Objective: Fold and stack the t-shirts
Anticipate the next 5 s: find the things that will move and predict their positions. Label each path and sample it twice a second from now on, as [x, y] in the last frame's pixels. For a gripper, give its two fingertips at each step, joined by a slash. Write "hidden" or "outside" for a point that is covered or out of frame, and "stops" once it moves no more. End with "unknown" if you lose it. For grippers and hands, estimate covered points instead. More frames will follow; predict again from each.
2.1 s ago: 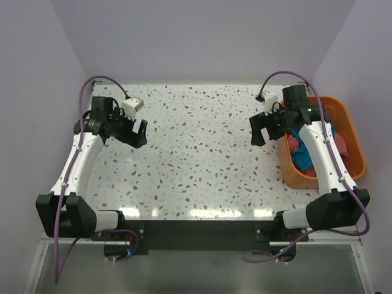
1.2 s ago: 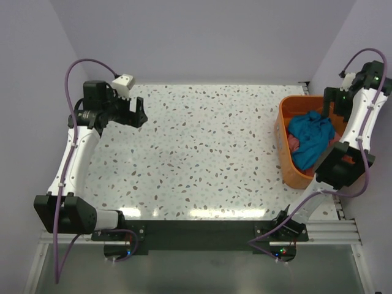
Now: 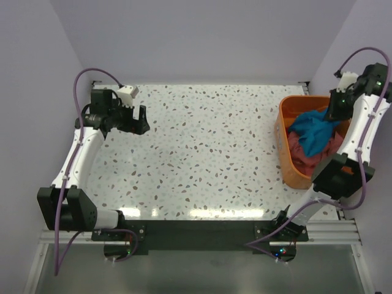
blue t-shirt: [314, 129] [320, 94] [247, 101] [193, 141] [187, 147] [187, 147] [184, 145] [178, 142] [170, 143] [170, 137] [180, 125]
robot's left gripper: [131, 122]/[149, 128] [127, 118]/[147, 123] [107, 99]/[128, 99] [122, 109]/[140, 117] [154, 149]/[162, 159] [157, 152]/[161, 158] [143, 142]/[143, 142] [124, 120]/[124, 120] [119, 128]/[119, 128] [112, 112]/[112, 112] [116, 113]/[116, 113]
robot's right gripper: [325, 120]/[326, 120] [343, 71]/[344, 71] [252, 50]/[252, 50] [220, 141]/[231, 128] [215, 175]/[223, 165] [214, 174]/[221, 168] [222, 164]/[222, 164] [212, 157]/[220, 150] [203, 182]/[211, 173] [220, 149]/[220, 149] [240, 115]/[241, 115]

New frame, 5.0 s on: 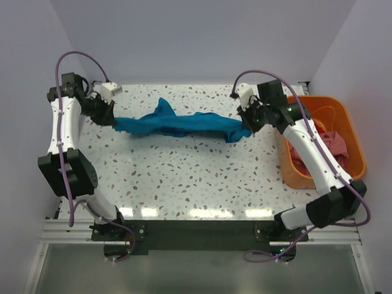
blue t-shirt: [181, 124] [186, 142] stops
robot's left gripper: [116, 123]/[116, 123] [117, 135]/[127, 140] [142, 154]/[146, 162] [128, 142]/[135, 148] [129, 146]/[134, 149] [130, 149]/[135, 151] [136, 151]/[136, 151] [127, 138]/[128, 139] [130, 150]/[131, 150] stops
robot's right gripper: [243, 125]/[244, 125] [238, 162]/[247, 152] [246, 170]/[251, 163] [248, 177]/[255, 169] [251, 174]/[251, 174] [251, 174]/[251, 174] [251, 174]/[251, 174] [250, 166]/[250, 166] stops

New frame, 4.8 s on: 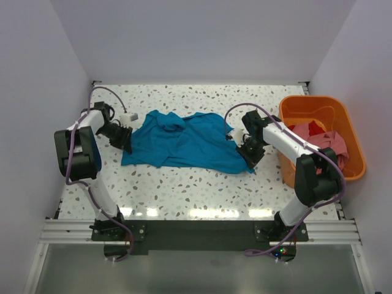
blue t-shirt: [186, 142] [186, 142] [181, 135] [177, 116] [180, 112] [185, 105] [184, 101] [177, 119] [183, 157] [186, 161] [185, 155]
robot's left gripper: [130, 151]/[132, 152] [129, 151]/[131, 151] [125, 140]/[125, 140] [101, 92]/[101, 92] [75, 73]/[75, 73] [73, 61]/[73, 61] [54, 56]/[54, 56] outside [84, 94]/[84, 94] [118, 113]/[118, 113] [123, 102]/[125, 102]
robot's right gripper: [250, 169]/[250, 169] [250, 169]/[250, 169] [251, 166]/[251, 166] [257, 115]/[257, 115] [283, 72]/[283, 72] [285, 64]/[285, 64] [304, 66]/[304, 66] [344, 56]/[344, 56] [256, 94]/[256, 93] [243, 111]/[243, 111] [241, 101]/[248, 97]

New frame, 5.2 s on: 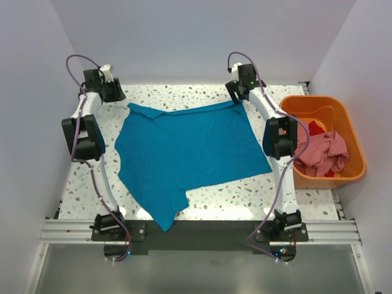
blue t-shirt: [185, 154] [185, 154] [185, 154] [180, 157] stops
robot's left gripper: [117, 98]/[125, 97] [119, 124]/[126, 126] [127, 174]/[131, 176] [110, 173]/[114, 174] [105, 115]/[113, 118] [116, 100]/[125, 100] [119, 101]/[127, 101] [118, 99]/[127, 99] [125, 101]/[134, 101] [128, 102]/[134, 102] [133, 99]/[133, 99]
robot's right gripper: [237, 99]/[251, 91] [247, 126]/[257, 117] [255, 159]/[259, 154] [252, 185]/[256, 180] [246, 134]/[250, 130] [241, 119]/[244, 115] [241, 111]/[243, 109] [240, 104]/[240, 104] [240, 108]/[240, 108] stops

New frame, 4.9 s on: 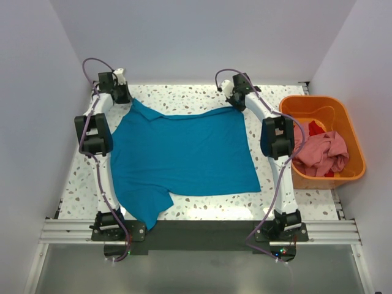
blue t-shirt: [177, 158] [177, 157] [177, 158] [177, 164] [177, 167] stops
robot's left gripper: [133, 99]/[133, 99] [127, 82]/[127, 82] [124, 102]/[124, 102] [124, 127]/[124, 127] [126, 148]/[126, 148] [122, 139]/[122, 139] [121, 145]/[121, 145] [120, 146]/[120, 146] [116, 149]/[124, 147] [127, 135]/[132, 137] [115, 135]/[122, 135]
robot's right gripper: [240, 108]/[240, 108] [242, 105]/[242, 105] [245, 105]/[245, 105] [247, 113]/[247, 113] [250, 124]/[250, 124] [250, 126]/[250, 126] [252, 133]/[252, 133] [253, 136]/[253, 136] [252, 139]/[255, 132] [237, 130]/[240, 126] [236, 133]/[238, 129]

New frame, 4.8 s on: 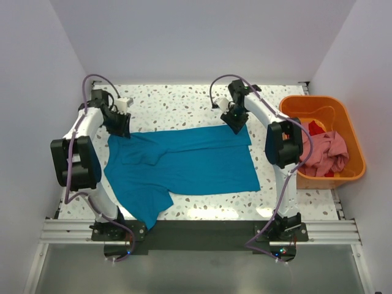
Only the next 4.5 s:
robot's left gripper: [125, 136]/[130, 137] [113, 139]/[119, 139] [122, 154]/[127, 153] [121, 158]/[126, 157] [121, 160]/[126, 159] [124, 160]/[125, 160] stops
robot's right gripper: [235, 134]/[238, 130] [225, 134]/[227, 131] [160, 155]/[163, 149] [155, 164]/[160, 159] [152, 165]/[158, 161] [156, 163]/[156, 163] [156, 163]/[156, 163] [152, 164]/[157, 160] [151, 163]/[155, 160] [154, 162]/[154, 162]

